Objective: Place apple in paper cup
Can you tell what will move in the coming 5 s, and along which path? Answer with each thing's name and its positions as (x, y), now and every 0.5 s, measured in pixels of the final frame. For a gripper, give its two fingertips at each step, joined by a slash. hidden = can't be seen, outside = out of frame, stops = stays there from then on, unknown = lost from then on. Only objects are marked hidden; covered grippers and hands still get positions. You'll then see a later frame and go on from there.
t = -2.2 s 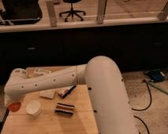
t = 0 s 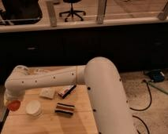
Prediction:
red apple: (14, 105) (14, 105) (14, 105) (18, 104) (24, 103) (28, 102) (30, 102) (32, 103) (34, 107) stops
robot's right gripper: (16, 102)/(4, 106) (17, 102)/(4, 106) (17, 102)/(5, 106) (15, 103)/(13, 103) (23, 100)/(22, 101) (31, 99)/(22, 101) (38, 98)/(15, 102) stops

